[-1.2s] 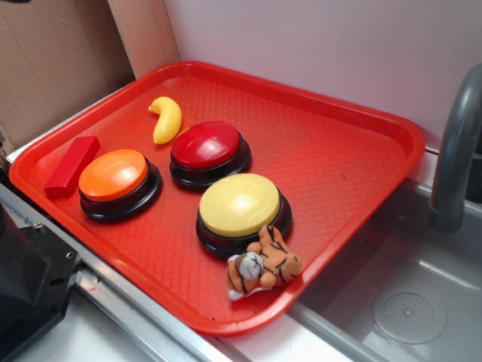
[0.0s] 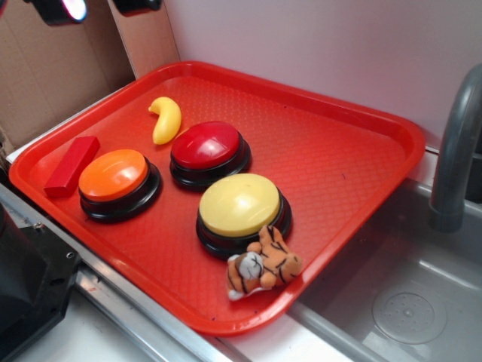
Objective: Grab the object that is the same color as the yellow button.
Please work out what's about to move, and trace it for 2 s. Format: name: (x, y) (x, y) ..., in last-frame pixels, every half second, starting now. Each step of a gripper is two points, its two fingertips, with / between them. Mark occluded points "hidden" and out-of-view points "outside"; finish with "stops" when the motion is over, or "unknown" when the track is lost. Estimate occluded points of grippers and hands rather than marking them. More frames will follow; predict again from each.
robot's right gripper: (86, 25)/(145, 13) (130, 72)/(184, 55) (147, 114)/(196, 99) (155, 132)/(201, 116) (166, 126)/(198, 117)

